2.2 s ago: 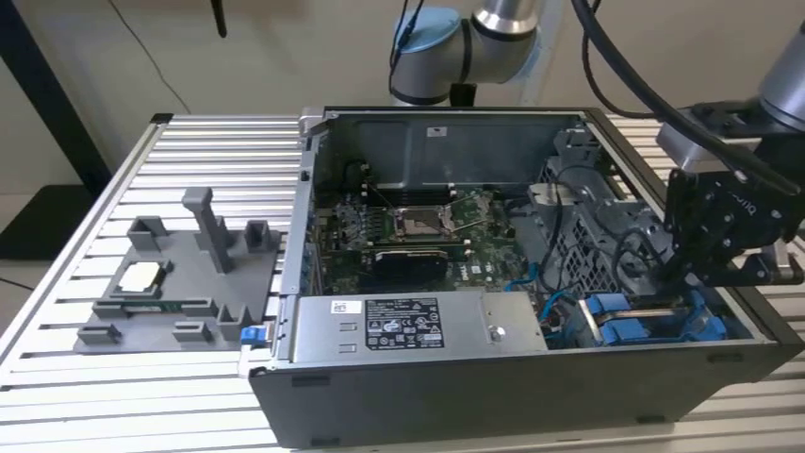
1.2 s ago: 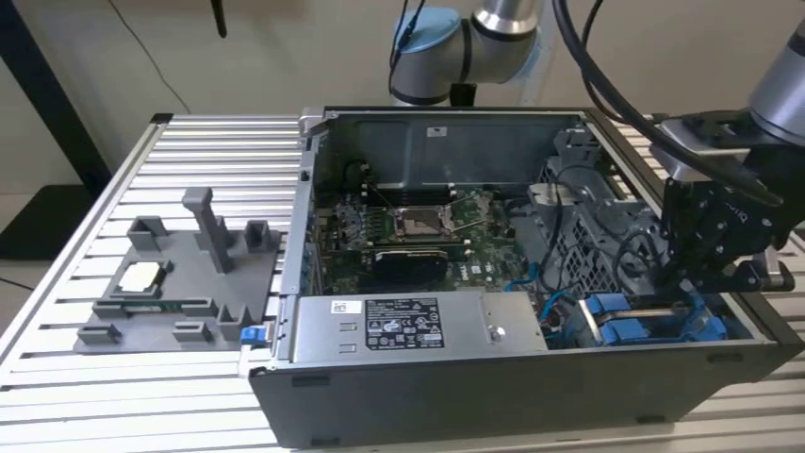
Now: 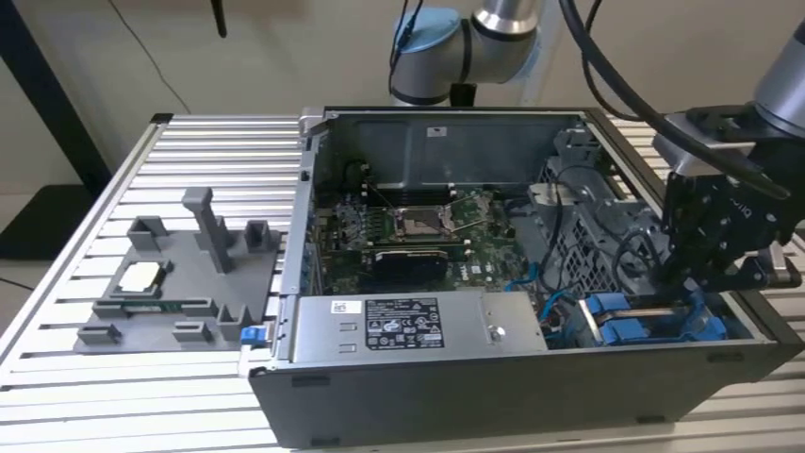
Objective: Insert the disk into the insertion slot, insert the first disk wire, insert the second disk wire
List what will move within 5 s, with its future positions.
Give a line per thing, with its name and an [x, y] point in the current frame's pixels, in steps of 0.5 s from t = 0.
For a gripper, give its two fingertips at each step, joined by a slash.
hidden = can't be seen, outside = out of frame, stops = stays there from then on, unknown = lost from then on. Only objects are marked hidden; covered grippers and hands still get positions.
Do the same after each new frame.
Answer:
gripper: [666, 281]/[676, 295] [672, 275]/[681, 289] [675, 270]/[685, 284] [676, 269]/[685, 283] [677, 267]/[687, 281] [681, 259]/[691, 273] [683, 253]/[693, 267] [685, 248]/[696, 262] [692, 239]/[703, 253] [696, 240]/[707, 254] [699, 242]/[709, 256]

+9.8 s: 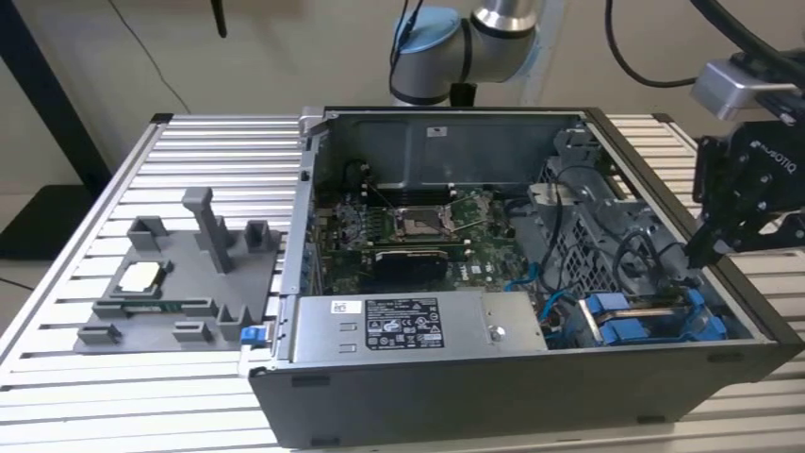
black disk power cable: [643, 239] [645, 237] [645, 236] [646, 235] [646, 234] [641, 233] [634, 233] [630, 235] [626, 236] stops
gripper: [698, 255]/[701, 260] [702, 248]/[706, 253] [706, 239]/[710, 244] [711, 226]/[715, 231] [711, 221]/[715, 227] [701, 221]/[705, 226] [683, 220]/[687, 225] [665, 220]/[668, 225] [653, 218]/[657, 223] [647, 219]/[650, 224] [644, 223]/[647, 228]

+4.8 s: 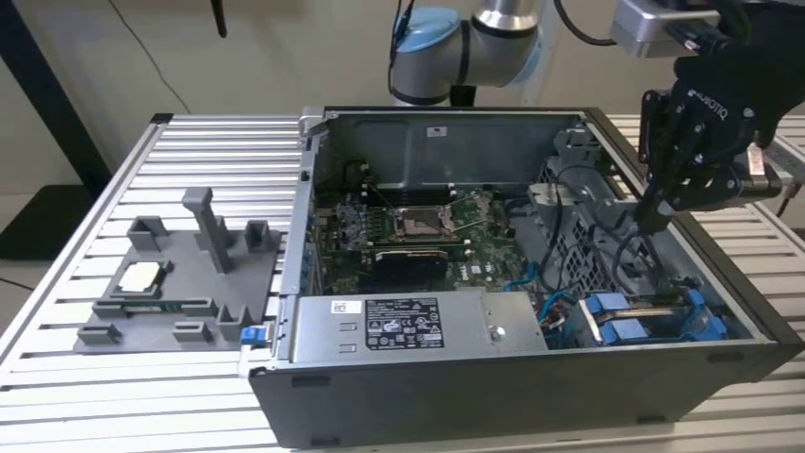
gripper: [646, 221]/[649, 226] [641, 227]/[645, 232] [638, 234]/[641, 239] [637, 240]/[640, 245] [636, 243]/[639, 247] [636, 243]/[639, 248] [636, 243]/[639, 248] [636, 243]/[639, 248] [636, 244]/[639, 249] [636, 248]/[639, 253] [634, 252]/[637, 257]

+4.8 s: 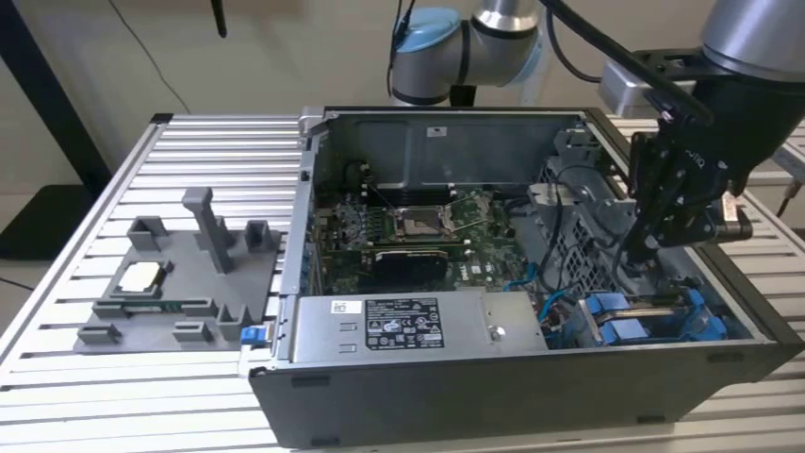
gripper: [635, 251]/[638, 256] [633, 254]/[636, 259] [632, 256]/[635, 261] [631, 258]/[633, 263] [629, 261]/[632, 266] [632, 266]/[634, 271] [636, 272]/[639, 277] [642, 280]/[645, 285] stops

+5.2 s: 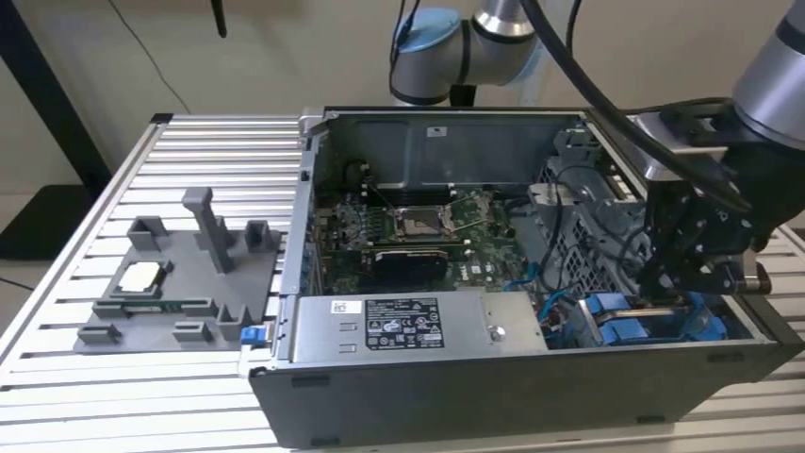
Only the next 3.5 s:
gripper: [649, 283]/[652, 289] [650, 283]/[652, 288] [650, 283]/[653, 289] [651, 285]/[654, 290] [650, 288]/[653, 293] [647, 290]/[651, 297] [652, 279]/[659, 291] [662, 264]/[669, 277]

